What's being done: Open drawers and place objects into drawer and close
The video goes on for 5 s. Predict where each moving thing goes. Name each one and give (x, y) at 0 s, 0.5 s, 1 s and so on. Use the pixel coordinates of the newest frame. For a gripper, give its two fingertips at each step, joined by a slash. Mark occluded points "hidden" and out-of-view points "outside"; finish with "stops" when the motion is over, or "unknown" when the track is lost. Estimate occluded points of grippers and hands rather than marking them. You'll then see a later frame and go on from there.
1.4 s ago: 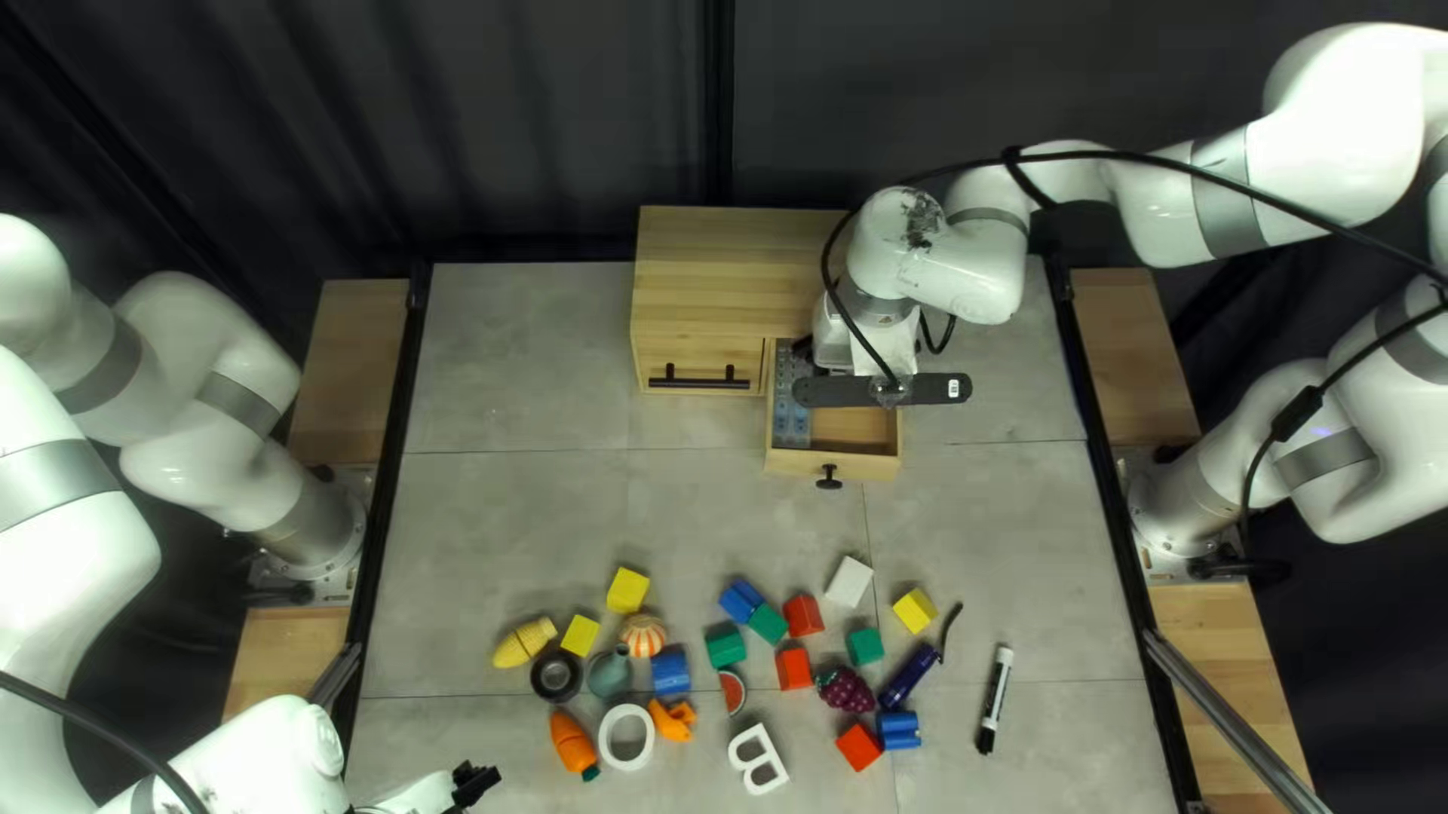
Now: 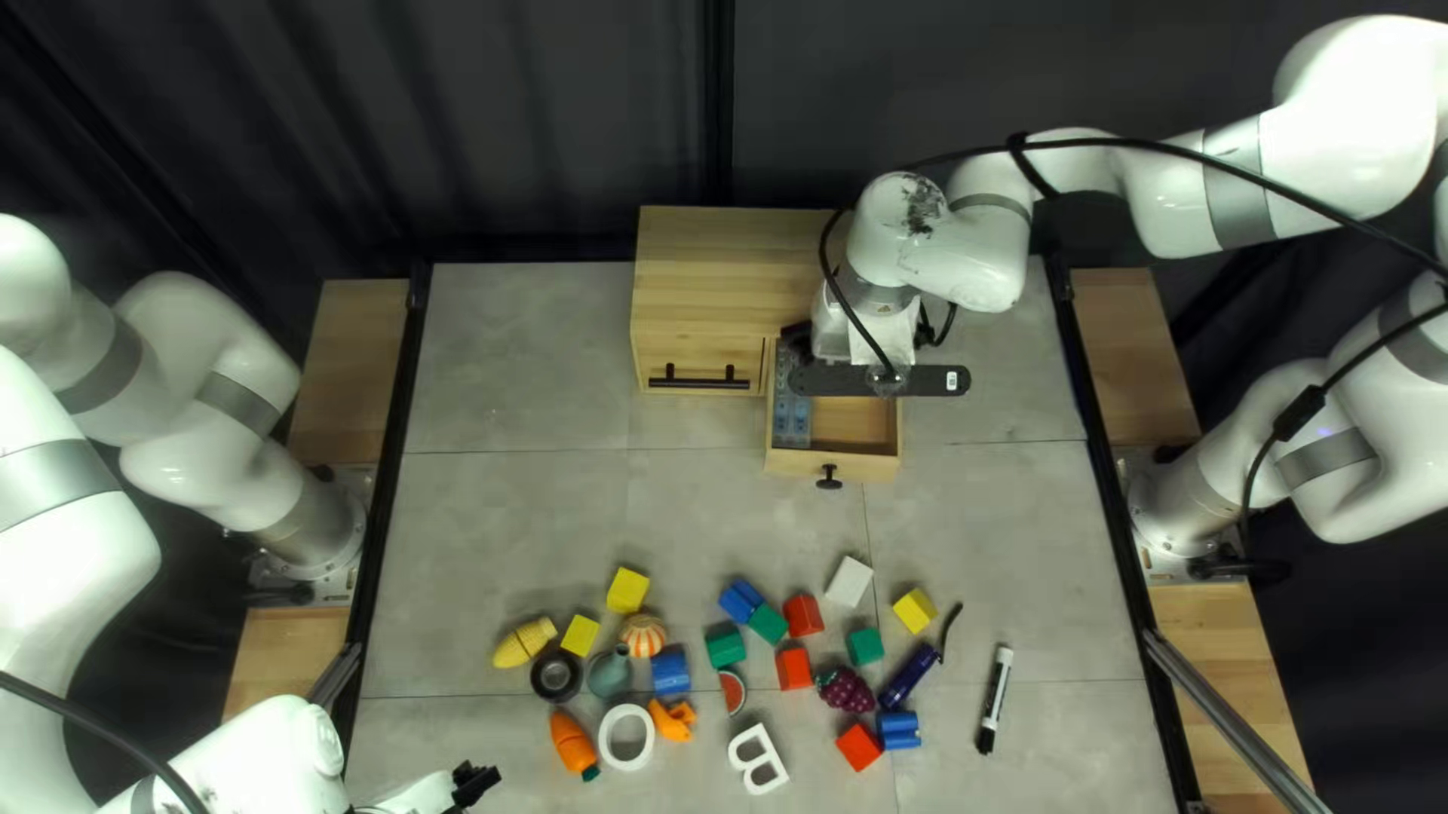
right gripper: (817, 360)/(876, 360) (817, 360)/(877, 360) (832, 387)/(893, 392) (859, 495)/(922, 506) (848, 590)/(907, 617) (845, 628)/(890, 670) (835, 660)/(875, 708) (811, 696)/(850, 745) (765, 715)/(803, 765) (750, 718)/(787, 769) (743, 727)/(775, 775)

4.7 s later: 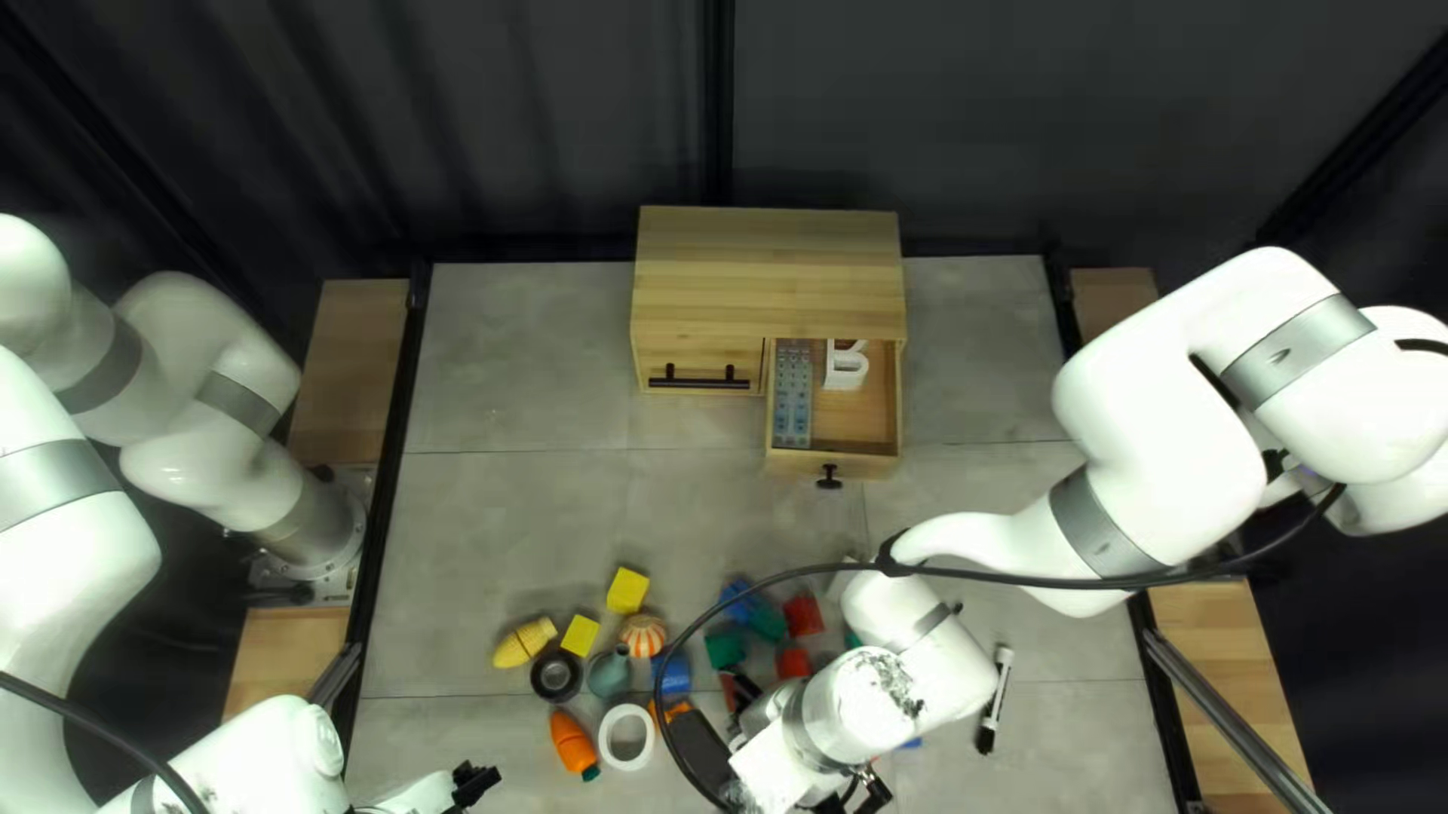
right gripper: (744, 719)/(781, 771) (742, 732)/(772, 778) (767, 699)/(796, 742) (843, 520)/(865, 563) (857, 392)/(867, 438) (856, 375)/(858, 421) stops

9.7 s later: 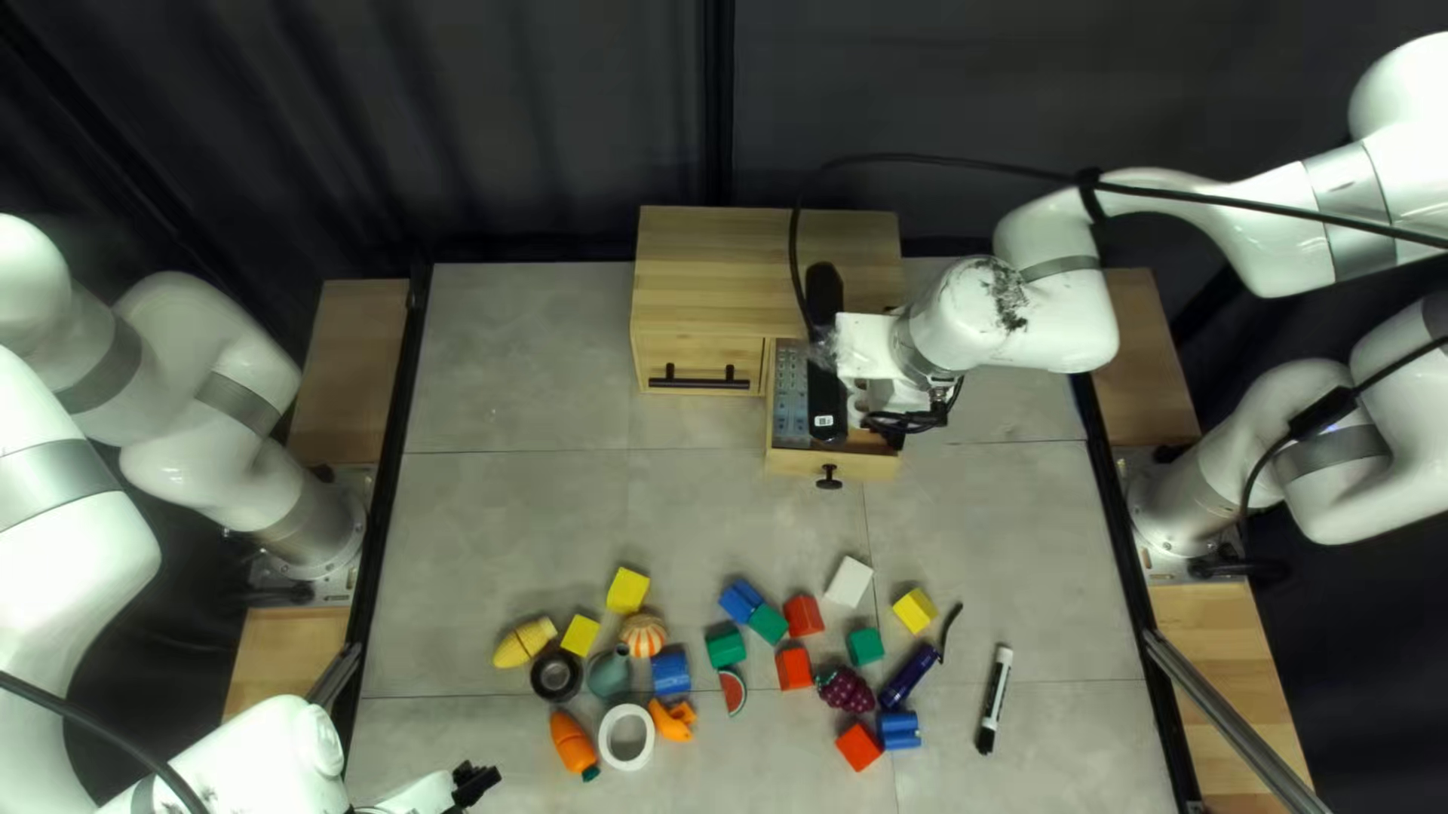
right gripper: (846, 375)/(846, 421) (852, 379)/(854, 424) (853, 385)/(857, 430) (851, 388)/(856, 434) (853, 386)/(858, 437) (855, 383)/(861, 440) (858, 380)/(864, 443) (866, 450)/(894, 506) (868, 537)/(912, 582) (889, 603)/(941, 637) (926, 661)/(985, 685)

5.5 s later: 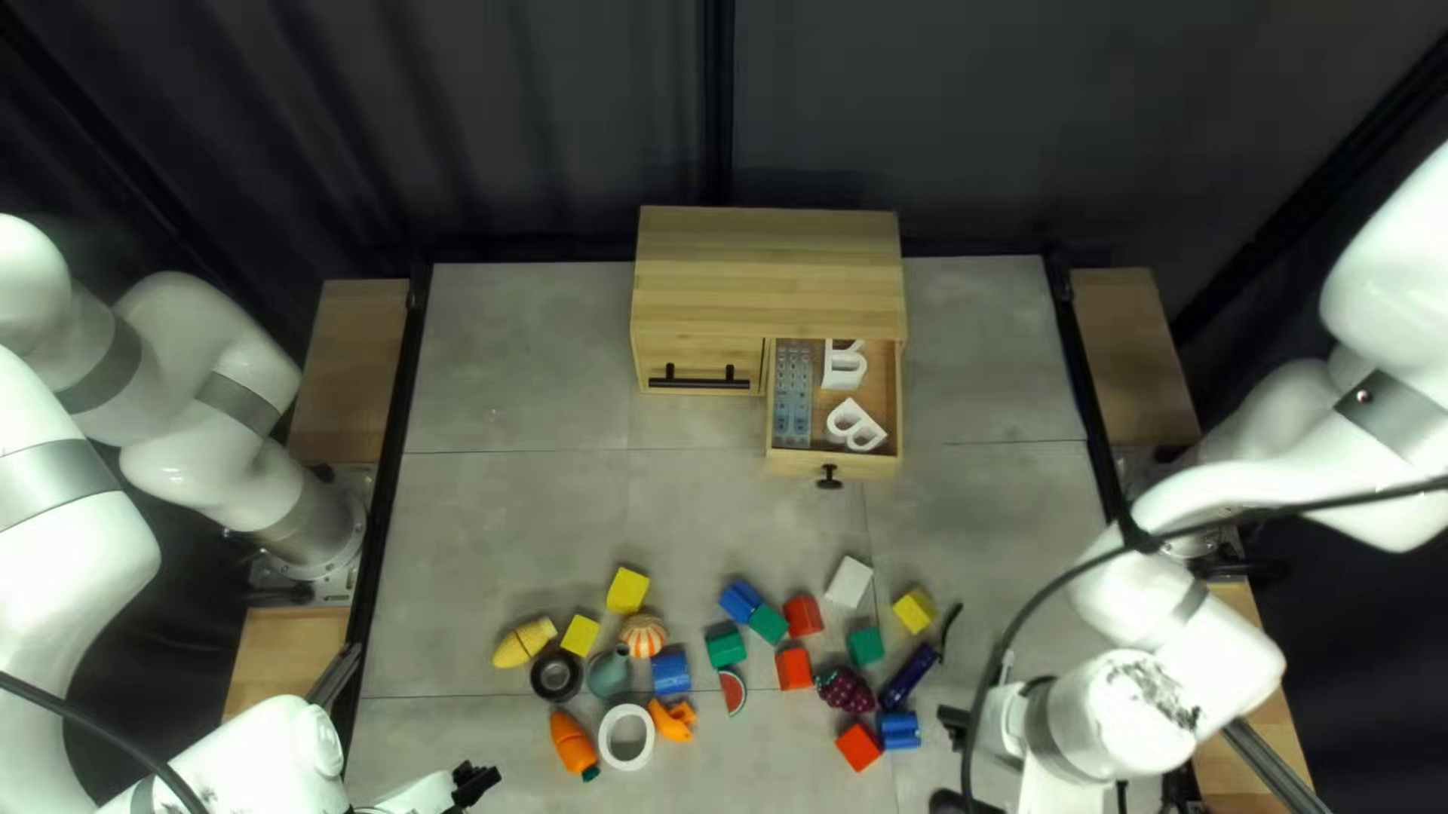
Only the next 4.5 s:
right gripper: (962, 717)/(1027, 730) (959, 717)/(1024, 735) (961, 706)/(1023, 726) (975, 706)/(1013, 719) (990, 704)/(1010, 710) (986, 649)/(1007, 657) (951, 569)/(971, 577) (902, 493)/(921, 499) (854, 417)/(872, 422) (821, 394)/(839, 398)

